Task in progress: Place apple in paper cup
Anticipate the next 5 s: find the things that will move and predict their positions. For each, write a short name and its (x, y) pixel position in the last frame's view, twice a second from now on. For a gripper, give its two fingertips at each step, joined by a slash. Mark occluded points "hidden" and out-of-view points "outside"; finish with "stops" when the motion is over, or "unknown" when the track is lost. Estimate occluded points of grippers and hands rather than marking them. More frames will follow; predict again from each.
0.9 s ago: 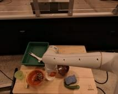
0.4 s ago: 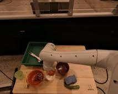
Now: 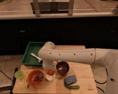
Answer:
red apple: (51, 72) (50, 73) (50, 73) (49, 74) (51, 75) stops
robot's right gripper: (50, 74)/(49, 74) (49, 74)/(48, 74) (53, 75)/(45, 75) (56, 74)/(41, 75) stops

